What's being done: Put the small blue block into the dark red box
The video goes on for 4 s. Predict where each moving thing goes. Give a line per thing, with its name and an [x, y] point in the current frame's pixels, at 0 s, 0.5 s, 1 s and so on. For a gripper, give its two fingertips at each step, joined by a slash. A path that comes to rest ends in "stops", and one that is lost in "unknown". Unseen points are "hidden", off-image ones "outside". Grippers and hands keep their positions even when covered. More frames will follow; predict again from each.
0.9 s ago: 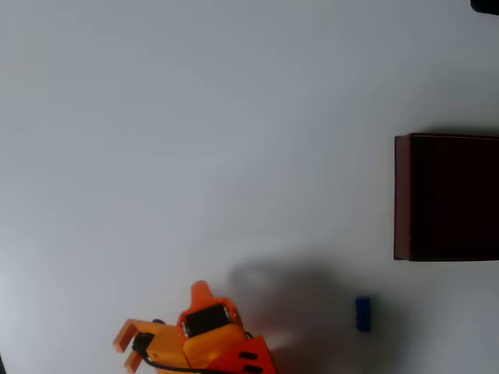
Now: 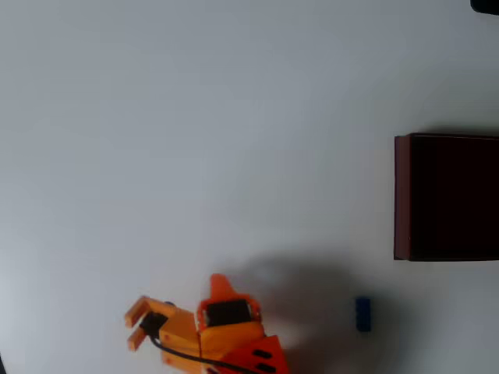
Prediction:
small blue block: [363, 314] [363, 314] hidden hidden hidden hidden hidden hidden [439, 180]
orange robot gripper: [218, 274]/[216, 278] [317, 266]/[288, 280] [389, 310]/[349, 309] [384, 315]/[349, 312] [376, 315]/[354, 314] [387, 301]/[372, 301] [426, 235]/[410, 238] [397, 209]/[385, 214] [318, 228]/[313, 232]

